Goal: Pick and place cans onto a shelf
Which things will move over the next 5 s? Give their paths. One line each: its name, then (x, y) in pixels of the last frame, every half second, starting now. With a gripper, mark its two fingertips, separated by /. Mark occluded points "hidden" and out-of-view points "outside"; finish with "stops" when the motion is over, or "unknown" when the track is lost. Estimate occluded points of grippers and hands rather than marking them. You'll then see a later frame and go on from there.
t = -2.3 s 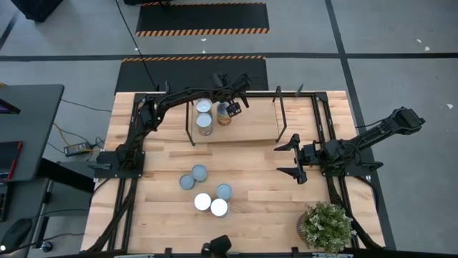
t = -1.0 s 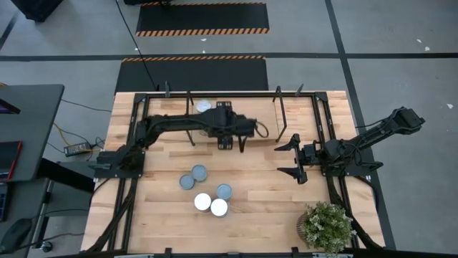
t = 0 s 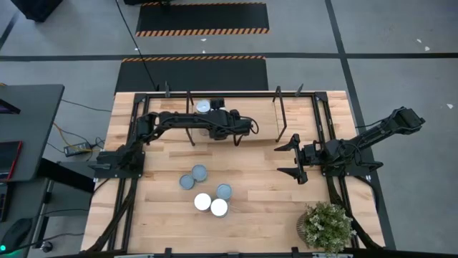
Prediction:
robot's left gripper: (216, 104)/(218, 120) (224, 121)/(226, 139) (227, 162)/(229, 181) (215, 170)/(218, 191) (209, 178)/(215, 199) (190, 176)/(197, 195) (179, 169)/(188, 186) (182, 167)/(187, 184) (184, 164)/(190, 181) (187, 165)/(192, 182) (197, 163)/(203, 179)

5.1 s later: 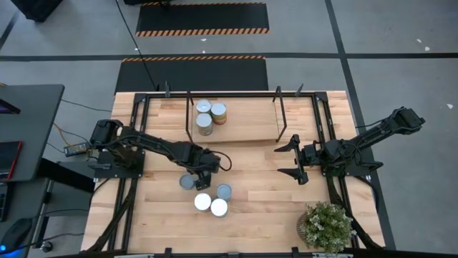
robot's left gripper: (200, 164)/(205, 180) (203, 164)/(208, 176) (216, 155)/(222, 166) (224, 132)/(230, 143) (219, 124)/(226, 135) (218, 123)/(226, 136) (219, 120)/(225, 135) (223, 113)/(226, 128) (233, 143)/(235, 161) (207, 171)/(210, 189) (184, 194)/(187, 212)
robot's right gripper: (277, 169)/(274, 151) (277, 169)/(274, 151) (277, 168)/(274, 149) (277, 168)/(274, 149) (277, 168)/(274, 150) (277, 168)/(274, 150) (277, 168)/(274, 150) (277, 168)/(274, 150) (276, 170)/(273, 151) (269, 174)/(266, 155) (266, 176)/(263, 157)

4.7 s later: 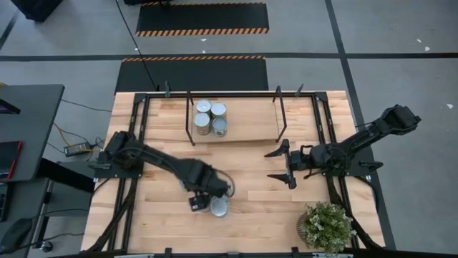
orange-labelled can: (203, 203) hidden hidden hidden hidden hidden hidden (245, 109) (241, 121) stops
robot's left gripper: (192, 179)/(196, 197) (190, 197)/(193, 214) (196, 196)/(201, 213) (203, 194)/(207, 210) (200, 188)/(205, 202) (222, 145)/(228, 159) (233, 115)/(241, 127) (243, 102)/(247, 114) (238, 118)/(239, 131) (238, 115)/(238, 131) (241, 107)/(241, 125)

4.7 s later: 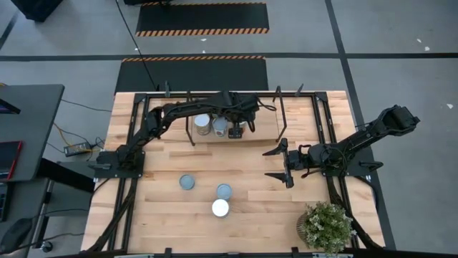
robot's left gripper: (238, 112)/(238, 129) (243, 106)/(243, 124) (252, 100)/(255, 118) (244, 93)/(248, 110) (245, 94)/(247, 112) (241, 108)/(238, 126) (239, 103)/(238, 120) (244, 119)/(242, 138) (233, 153)/(232, 173) (227, 160)/(226, 178) (216, 147)/(217, 165)
robot's right gripper: (264, 174)/(262, 155) (264, 174)/(262, 155) (265, 174)/(262, 155) (265, 174)/(262, 155) (264, 174)/(262, 155) (265, 174)/(262, 155) (265, 174)/(262, 155) (265, 174)/(262, 156) (259, 185)/(254, 166) (247, 194)/(242, 175) (241, 194)/(236, 174)

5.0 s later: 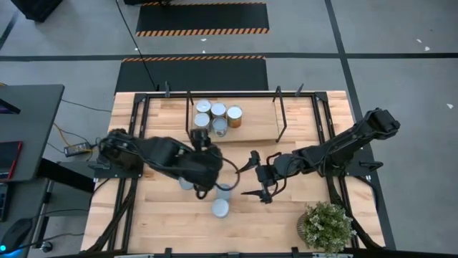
tall white-topped can: (220, 209) (220, 209) (220, 209) (220, 209) (220, 209) (220, 209) hidden hidden hidden (221, 199) hidden
robot's left gripper: (216, 147)/(217, 165) (211, 162)/(211, 177) (197, 172)/(197, 182) (193, 187)/(190, 197) (196, 190)/(193, 202) (197, 200)/(193, 215) (199, 199)/(197, 214) (201, 193)/(201, 207) stops
robot's right gripper: (241, 194)/(236, 174) (242, 200)/(236, 179) (241, 199)/(236, 178) (238, 192)/(235, 171) (226, 197)/(222, 176) (216, 217)/(210, 196) (217, 221)/(210, 200) (218, 219)/(212, 198) (224, 216)/(218, 196) (230, 202)/(226, 182) (216, 217)/(212, 196)

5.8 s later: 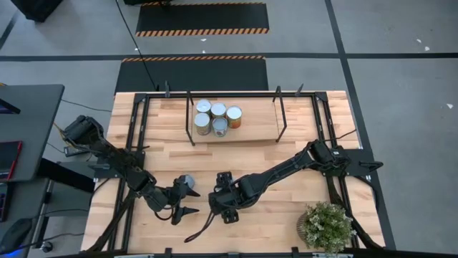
robot's right gripper: (221, 209)/(218, 189) (223, 211)/(219, 194) (237, 209)/(233, 192) (242, 182)/(239, 165) (239, 153)/(240, 137) (240, 139)/(243, 124) (240, 135)/(244, 120) (241, 134)/(245, 118) (241, 135)/(246, 119) (251, 133)/(255, 116) (259, 124)/(265, 107)

